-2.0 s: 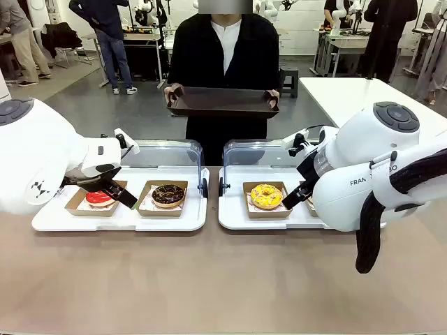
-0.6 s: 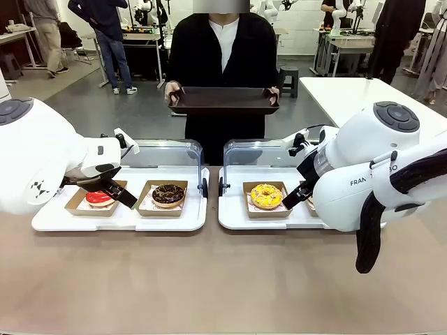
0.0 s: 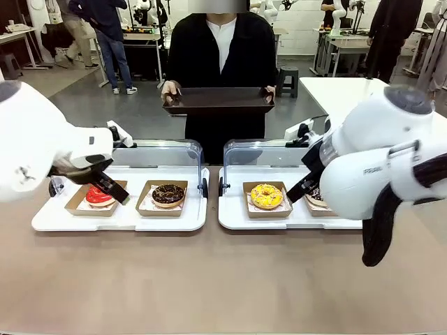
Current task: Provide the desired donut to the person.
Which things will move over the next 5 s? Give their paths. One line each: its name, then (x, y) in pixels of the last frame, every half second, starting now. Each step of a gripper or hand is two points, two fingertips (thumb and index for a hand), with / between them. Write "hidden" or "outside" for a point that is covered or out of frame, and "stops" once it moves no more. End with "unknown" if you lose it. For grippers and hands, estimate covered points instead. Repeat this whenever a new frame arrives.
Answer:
dark serving tray with handles: (219, 101) (218, 95) (217, 97) (217, 96) (217, 99) (216, 99) (215, 99) (214, 99) (212, 100) (211, 100) (207, 99)
hand on the left: (175, 91)/(168, 101) (172, 84)/(168, 92) (172, 86)/(168, 95) (174, 83)/(167, 93) (175, 87)/(168, 96) (174, 86)/(166, 96) (174, 86)/(166, 97) (173, 86)/(166, 96) (171, 86)/(163, 96) (171, 87)/(162, 97) (167, 86)/(159, 97)
hand on the right: (268, 88)/(269, 101) (269, 85)/(269, 98) (268, 87)/(268, 100) (267, 87)/(267, 100) (267, 89)/(267, 103) (266, 89)/(266, 102) (265, 89)/(266, 102) (265, 89)/(265, 102) (270, 86)/(268, 107) (272, 80)/(273, 99) (262, 84)/(259, 96)
robot's left gripper: (128, 204)/(106, 188) (81, 189)/(62, 170) (62, 166)/(41, 146) (63, 167)/(41, 147) (50, 136)/(44, 121) (15, 104)/(37, 93) outside/(14, 97) outside/(14, 100) outside/(14, 103) stops
robot's right gripper: (312, 186)/(288, 201) (357, 170)/(329, 188) (390, 164)/(360, 185) (390, 164)/(360, 185) (388, 137)/(369, 151) (392, 110)/(408, 116) (414, 112)/(438, 112) (421, 105)/(439, 106) (416, 108)/(433, 109) stops

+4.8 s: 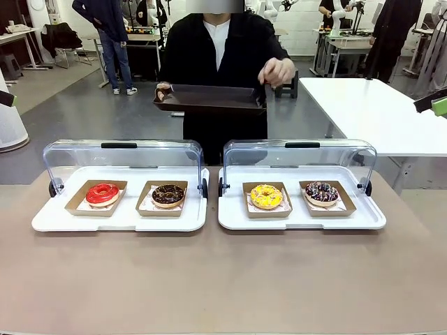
dark serving tray with handles: (210, 100) (201, 99) (197, 99) (198, 100) (203, 100) (210, 101) stops
hand on the left: (170, 87)/(161, 97) (164, 86)/(155, 97) (160, 86)/(151, 98) (160, 87)/(151, 99) (166, 87)/(156, 99) (173, 87)/(165, 99) stops
hand on the right: (267, 75)/(261, 84) (256, 97)/(257, 114) (253, 108)/(258, 128) (253, 110)/(259, 131) (256, 110)/(261, 131) (262, 110)/(265, 132) (260, 110)/(262, 132) (258, 110)/(260, 133) (256, 111)/(258, 134) stops
robot's right gripper: (418, 108)/(435, 109) (417, 108)/(434, 109) (417, 108)/(434, 109) (417, 108)/(434, 110) (417, 108)/(434, 110) (401, 106)/(416, 107) (328, 124)/(336, 129) (306, 169)/(316, 184) (296, 189)/(307, 212) (294, 186)/(305, 209) (293, 186)/(304, 210)

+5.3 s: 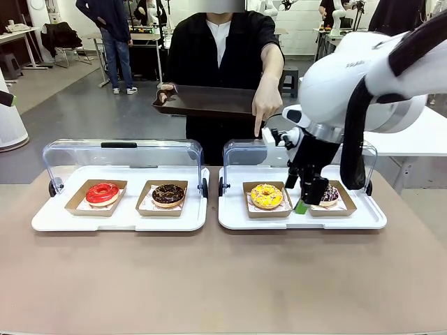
robot's right gripper: (290, 189)/(299, 213) (284, 193)/(290, 215) (286, 197)/(291, 218) (284, 199)/(288, 220) (286, 199)/(290, 219) (284, 197)/(288, 217) (284, 199)/(287, 218) (281, 201)/(285, 219) (282, 207)/(284, 218) (282, 212)/(283, 215) (283, 213)/(283, 213)

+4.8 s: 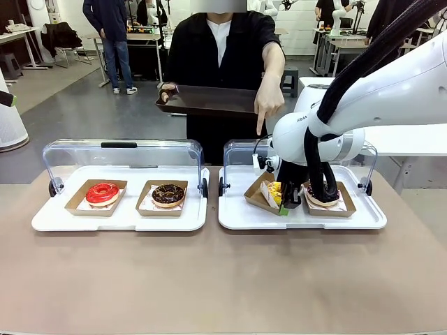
yellow donut in cardboard box: (269, 194) (269, 194) (266, 196) (266, 190) (271, 151) (274, 122) (273, 119) (276, 110) (278, 98) (278, 94) (277, 94)
dark serving tray with handles: (211, 102) (211, 102) (211, 102) (210, 102) (212, 103) (213, 103) (212, 100) (211, 108) (210, 119) (210, 126) (211, 127)
hand on the left: (175, 87)/(166, 98) (175, 87)/(166, 98) (175, 87)/(166, 98) (174, 88)/(165, 100) (174, 89)/(165, 101) (173, 90)/(165, 101) (169, 88)/(162, 99) (161, 93)/(155, 104) (155, 103)/(149, 112) (154, 110)/(149, 119) (154, 110)/(149, 120)
hand on the right: (256, 112)/(258, 135) (256, 111)/(258, 134) (256, 110)/(259, 132) (259, 88)/(259, 99) (263, 86)/(264, 97) (265, 91)/(268, 102) (265, 91)/(269, 101) (272, 94)/(275, 105) (278, 101)/(280, 114) (275, 110)/(279, 124) (275, 112)/(280, 125)
robot's right gripper: (283, 213)/(283, 214) (283, 213)/(283, 213) (281, 211)/(281, 211) (291, 203)/(291, 203) (301, 171)/(301, 171) (308, 127)/(308, 127) (310, 125)/(310, 126) (309, 120)/(310, 120) (311, 101)/(312, 101) stops

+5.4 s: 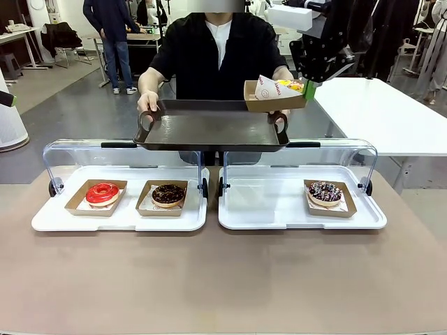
yellow donut in cardboard box: (276, 94) (255, 98) (248, 117) (247, 126) (248, 126) (248, 124) (247, 124) (246, 117) (247, 108) (251, 101) (255, 106)
dark serving tray with handles: (211, 126) (212, 126) (212, 124) (210, 125) (210, 125) (209, 124) (207, 123) (208, 117) (211, 108) (219, 102) (226, 107)
hand on the left: (154, 110)/(149, 119) (155, 109)/(149, 119) (154, 108)/(149, 118) (153, 109)/(148, 119) (152, 109)/(147, 119) (150, 108)/(145, 118) (149, 109)/(144, 118) (151, 103)/(146, 112) (155, 95)/(150, 105) (168, 91)/(164, 102) (178, 97)/(175, 108)
hand on the right: (275, 112)/(280, 125) (275, 110)/(281, 124) (275, 110)/(281, 123) (275, 110)/(279, 123) (275, 110)/(278, 122) (270, 109)/(277, 121) (266, 108)/(275, 121) (265, 101)/(274, 114) (267, 92)/(275, 105) (268, 90)/(275, 102) (270, 96)/(276, 107)
robot's right gripper: (306, 98)/(307, 98) (281, 106)/(281, 106) (274, 123)/(274, 123) (270, 126)/(281, 131) (267, 124)/(285, 132) (269, 114)/(295, 127) (314, 91)/(339, 103) (363, 89)/(390, 104) (357, 85)/(384, 101) stops

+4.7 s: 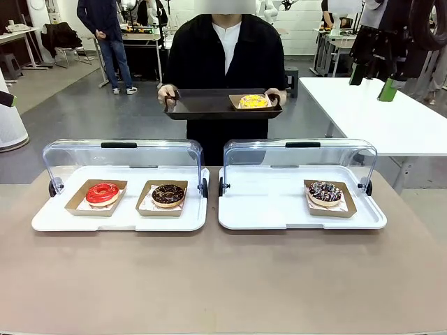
hand on the left: (173, 95)/(170, 105) (178, 97)/(175, 108) (179, 97)/(176, 107) (179, 97)/(176, 107) (179, 97)/(176, 107) (178, 98)/(175, 107) (178, 97)/(175, 107) (178, 97)/(175, 107) (174, 94)/(172, 105) (160, 85)/(160, 95) (165, 102)/(161, 120)
robot's right gripper: (356, 86)/(384, 101) (356, 86)/(384, 101) (356, 86)/(384, 101) (369, 77)/(397, 94) (401, 89)/(418, 107) (404, 99)/(421, 120) (406, 104)/(428, 118) (401, 105)/(417, 117) stops

